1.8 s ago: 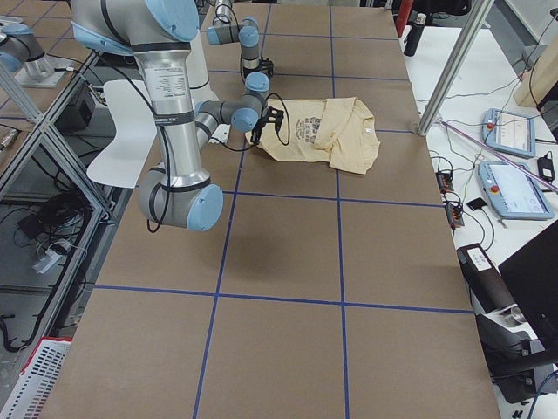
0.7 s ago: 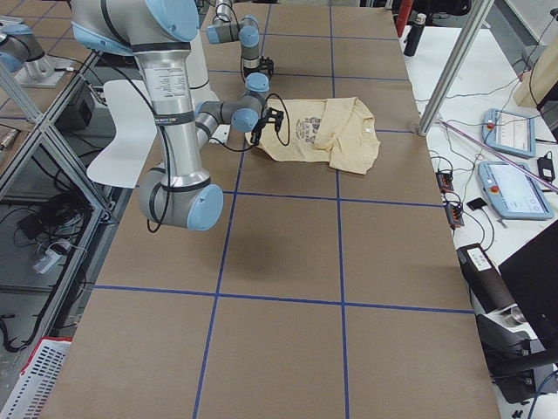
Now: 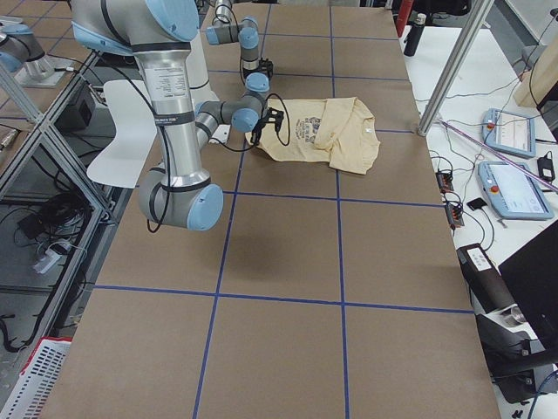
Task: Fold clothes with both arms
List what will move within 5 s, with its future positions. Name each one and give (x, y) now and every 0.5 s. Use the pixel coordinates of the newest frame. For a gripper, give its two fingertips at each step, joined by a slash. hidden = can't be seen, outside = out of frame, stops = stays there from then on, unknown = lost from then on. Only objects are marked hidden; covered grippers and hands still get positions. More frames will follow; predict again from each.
pale yellow printed T-shirt: (316, 132) (316, 132) (316, 132) (316, 131) (314, 130) (309, 129) (305, 128) (309, 127) (318, 127) (321, 128) (324, 129)
robot's left gripper: (253, 96)/(253, 101) (253, 97)/(253, 101) (253, 98)/(253, 101) (253, 96)/(253, 96) (250, 84)/(250, 84) (237, 83)/(237, 83) (237, 81)/(237, 81) (271, 66)/(271, 67) (304, 58)/(304, 58) (326, 68)/(326, 68) (336, 80)/(336, 80)
robot's right gripper: (256, 144)/(256, 144) (257, 144)/(257, 145) (257, 144)/(257, 145) (258, 143)/(258, 144) (253, 143)/(253, 144) (232, 139)/(232, 139) (236, 131)/(236, 131) (275, 130)/(275, 131) (317, 124)/(317, 125) (344, 130)/(343, 130) (354, 139)/(354, 140)

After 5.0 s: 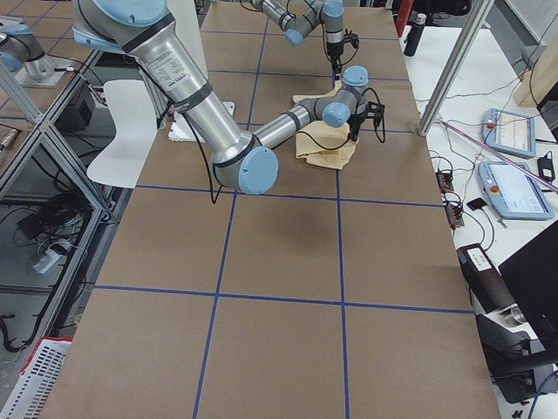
robot's left gripper: (336, 80)/(336, 80) (340, 87)/(340, 87) (338, 92)/(338, 92) (337, 92)/(338, 94) (335, 82)/(339, 89) (329, 73)/(332, 80) (326, 68)/(329, 75) stops
robot's right gripper: (354, 139)/(354, 140) (353, 143)/(352, 143) (348, 147)/(348, 147) (348, 148)/(348, 149) (349, 137)/(346, 151) (331, 133)/(327, 150) (317, 136)/(310, 153) (310, 143)/(303, 159) (305, 145)/(298, 161) (302, 150)/(298, 159) (299, 152)/(299, 153)

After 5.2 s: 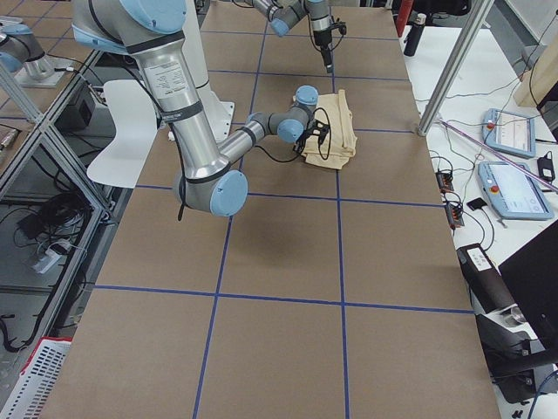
pale yellow printed T-shirt: (326, 129) (307, 127) (292, 125) (286, 124) (281, 124) (276, 124) (276, 124) (276, 124) (278, 124) (285, 122) (295, 122)
robot's left gripper: (327, 67)/(329, 73) (327, 66)/(329, 73) (326, 66)/(328, 73) (322, 70)/(324, 77) (311, 77)/(312, 85) (297, 90)/(297, 98) (295, 93)/(295, 100) (296, 96)/(296, 96) (301, 95)/(301, 95) (316, 100)/(316, 100) (330, 102)/(330, 103)
robot's right gripper: (297, 151)/(297, 152) (270, 136)/(270, 136) (240, 116)/(240, 117) (243, 109)/(238, 116) (279, 100)/(270, 115) (290, 100)/(282, 116) (291, 100)/(283, 116) (290, 101)/(282, 117) (291, 103)/(283, 119) (292, 107)/(284, 123) (292, 112)/(284, 128)

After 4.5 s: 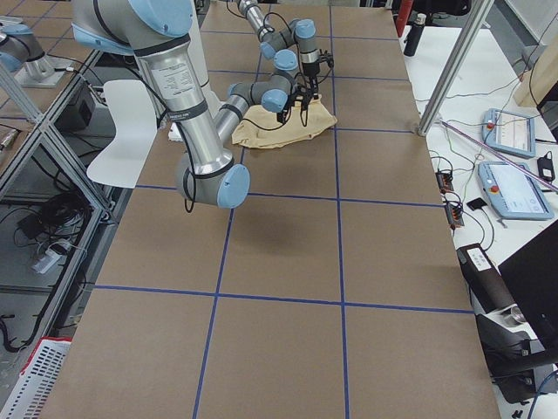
pale yellow printed T-shirt: (284, 122) (294, 122) (304, 122) (313, 120) (320, 118) stops
robot's left gripper: (315, 99)/(315, 99) (328, 102)/(328, 102) (347, 105)/(347, 105) (357, 98)/(358, 98) (355, 83)/(359, 89) (336, 67)/(339, 73) (331, 66)/(335, 71) stops
robot's right gripper: (292, 107)/(284, 123) (292, 111)/(284, 127) (293, 113)/(285, 129) (294, 112)/(286, 128) (294, 114)/(286, 129) (292, 118)/(283, 133) (291, 123)/(282, 137) (291, 124)/(281, 137) (292, 126)/(279, 138) (289, 127)/(274, 137) (288, 127)/(273, 136)

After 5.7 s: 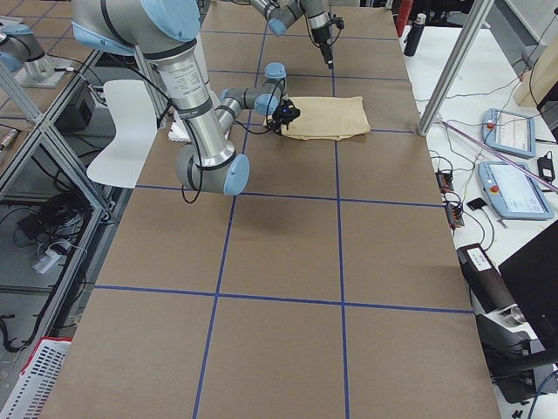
robot's left gripper: (328, 65)/(331, 69) (328, 65)/(331, 70) (328, 66)/(331, 71) (315, 76)/(318, 81) (291, 91)/(295, 96) (285, 95)/(289, 101) (282, 97)/(286, 103) (280, 100)/(282, 105) (279, 102)/(280, 105) (278, 101)/(279, 101) (267, 99)/(267, 99)
robot's right gripper: (288, 129)/(278, 134) (284, 129)/(283, 129) (284, 125)/(283, 125) (284, 123)/(283, 123) (284, 125)/(283, 126) (284, 125)/(283, 126) (284, 125)/(283, 125) (284, 125)/(283, 126) (284, 125)/(283, 126) (285, 127)/(284, 127) (280, 127)/(279, 128)

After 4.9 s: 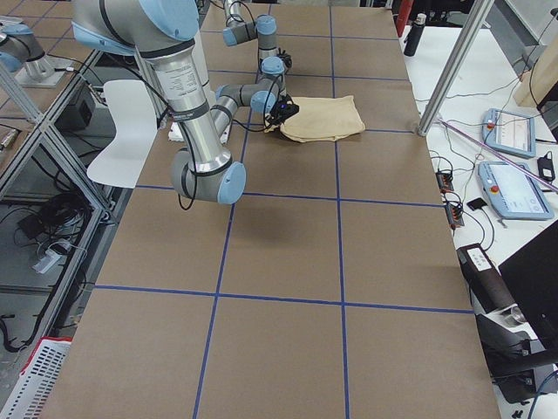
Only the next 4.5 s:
pale yellow printed T-shirt: (315, 118) (310, 117) (306, 116) (304, 115) (312, 113) (318, 113) (323, 113) (325, 114) stops
robot's left gripper: (272, 98)/(272, 99) (252, 101)/(252, 101) (251, 96)/(252, 96) (275, 83)/(275, 83) (297, 71)/(297, 72) (318, 82)/(318, 82) (333, 87)/(333, 87) (335, 91)/(335, 91) (336, 92)/(337, 92) (345, 78)/(348, 83)
robot's right gripper: (283, 127)/(282, 128) (266, 127)/(265, 128) (268, 126)/(267, 126) (291, 117)/(290, 117) (311, 108)/(311, 109) (333, 108)/(332, 109) (341, 110)/(340, 111) (343, 117)/(342, 118) (343, 118)/(343, 119) (356, 109)/(350, 116)

